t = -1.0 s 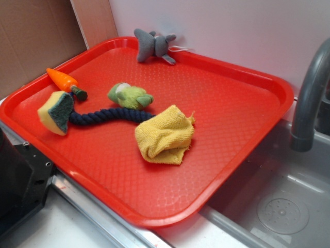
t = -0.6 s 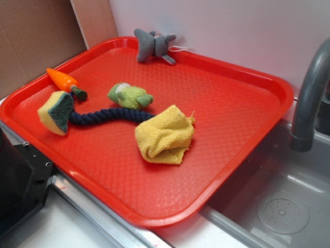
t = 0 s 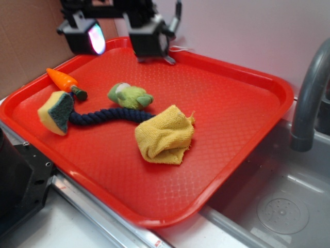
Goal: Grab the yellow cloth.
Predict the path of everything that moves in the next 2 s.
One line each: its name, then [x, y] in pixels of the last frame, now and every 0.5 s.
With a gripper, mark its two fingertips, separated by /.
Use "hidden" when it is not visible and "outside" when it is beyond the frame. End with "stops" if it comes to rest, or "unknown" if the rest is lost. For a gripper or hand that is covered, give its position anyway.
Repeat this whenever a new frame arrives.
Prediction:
yellow cloth: [165, 136] [165, 136] [164, 139] [164, 141] [166, 143]
black robot gripper: [96, 52]/[138, 55] [108, 75]/[147, 78] [133, 122]/[165, 127] [148, 140]/[170, 144] [156, 138]/[165, 141]

